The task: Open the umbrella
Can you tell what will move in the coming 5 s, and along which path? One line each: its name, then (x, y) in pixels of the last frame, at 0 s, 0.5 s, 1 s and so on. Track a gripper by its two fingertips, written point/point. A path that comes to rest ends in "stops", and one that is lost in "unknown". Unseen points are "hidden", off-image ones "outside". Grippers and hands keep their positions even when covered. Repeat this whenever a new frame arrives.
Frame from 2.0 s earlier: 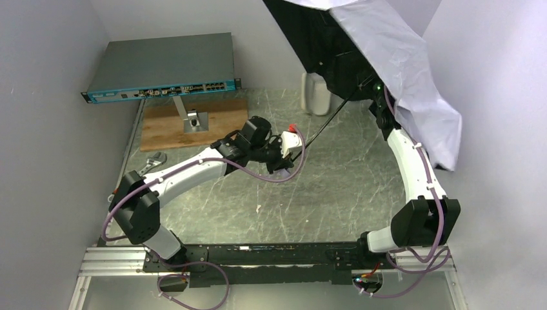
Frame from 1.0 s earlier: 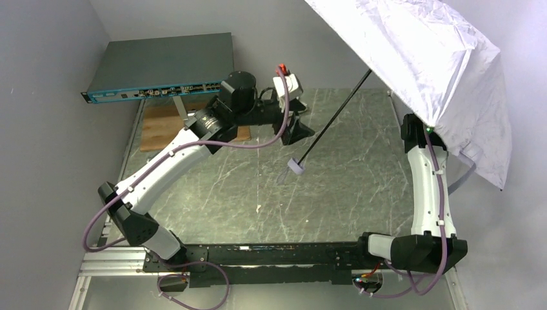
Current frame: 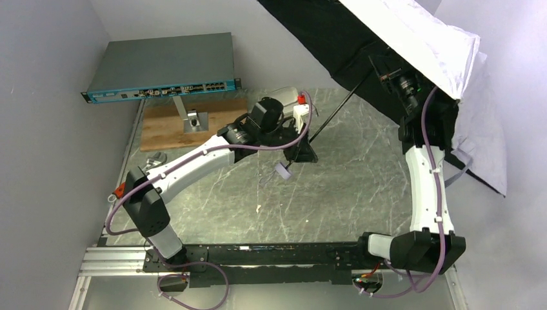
lavender umbrella with black lining: (400, 73) (395, 78) (382, 79) (378, 75) (377, 73) (379, 73) (374, 73) stops
robot's left gripper: (317, 161)/(317, 162) (317, 151)/(317, 151) (317, 152)/(318, 152) (318, 152)/(318, 153) (316, 145)/(316, 145) (317, 141)/(317, 142) (315, 144)/(315, 145) (310, 148)/(310, 148) (307, 149)/(307, 149) (309, 153)/(310, 154) (306, 154)/(306, 155)
robot's right gripper: (375, 55)/(375, 56) (366, 66)/(372, 77) (341, 93)/(354, 94) (350, 103)/(373, 88) (364, 116)/(381, 96) (357, 91)/(370, 75) (358, 72)/(365, 64) (379, 63)/(382, 60) (372, 74)/(379, 67) (356, 72)/(362, 67) (373, 59)/(375, 57)

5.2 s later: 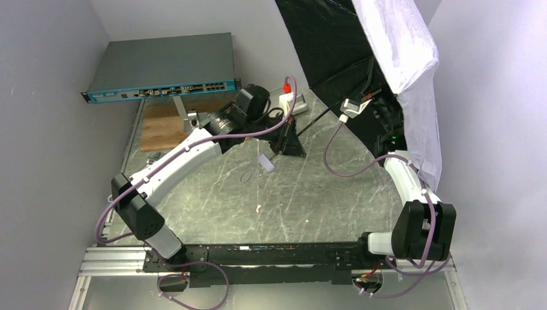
lavender umbrella with black lining: (369, 75) (369, 79) (363, 79) (367, 83) (366, 88) (350, 84) (347, 77) (346, 71) (348, 69) (366, 76) (362, 73)
robot's left gripper: (305, 154)/(306, 155) (293, 154)/(297, 163) (278, 169)/(279, 172) (269, 158)/(274, 171) (281, 165)/(285, 177) (271, 187)/(271, 188) (274, 172)/(276, 174) (276, 164)/(277, 166) (277, 162)/(278, 164) (283, 161)/(284, 163) (286, 168)/(286, 170)
robot's right gripper: (373, 58)/(374, 58) (371, 62)/(372, 61) (362, 66)/(362, 65) (371, 72)/(371, 71) (364, 78)/(365, 77) (344, 78)/(345, 77) (345, 59)/(345, 59) (346, 47)/(347, 47) (348, 47)/(348, 46) (370, 59)/(371, 58) (378, 65)/(378, 64)

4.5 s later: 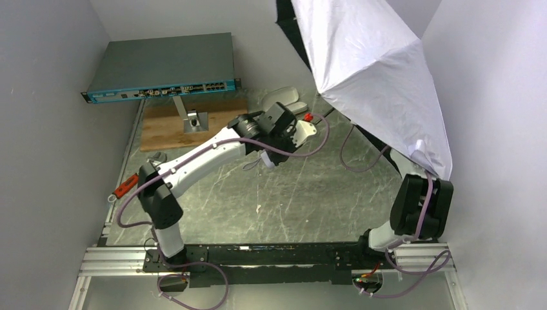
lavender umbrella with black lining: (368, 77) (361, 72) (363, 73) (381, 89) (382, 95) (374, 90) (364, 104) (364, 92) (367, 86) (364, 89) (359, 88)
robot's left gripper: (284, 161)/(285, 163) (286, 168)/(287, 170) (285, 157)/(286, 159) (290, 167)/(291, 169) (294, 159)/(295, 160) (306, 158)/(307, 159) (308, 168)/(308, 169) (312, 160)/(312, 160) (317, 154)/(317, 154) (313, 151)/(313, 152) (312, 155)/(312, 155)
robot's right gripper: (375, 61)/(375, 60) (376, 64)/(377, 63) (366, 45)/(366, 44) (386, 80)/(390, 72) (360, 116)/(369, 98) (341, 184)/(347, 160) (339, 218)/(345, 189) (340, 223)/(345, 195) (321, 225)/(318, 200) (296, 224)/(291, 195) (265, 164)/(269, 127)

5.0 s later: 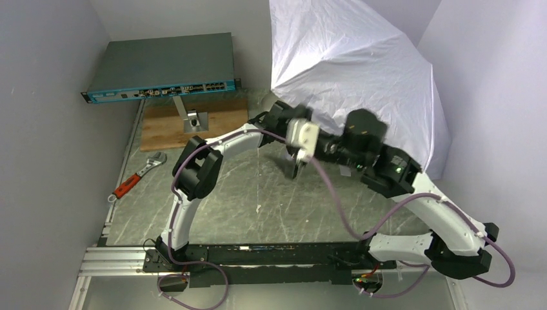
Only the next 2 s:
lavender umbrella with black lining: (359, 88) (338, 132) stops
robot's left gripper: (310, 157)/(311, 157) (294, 169)/(300, 180) (265, 167)/(274, 180) (211, 141)/(229, 160) (141, 148)/(172, 157)
robot's right gripper: (265, 152)/(274, 114) (319, 83)/(349, 56) (333, 84)/(366, 59) (363, 115)/(400, 98) (379, 134)/(417, 127)

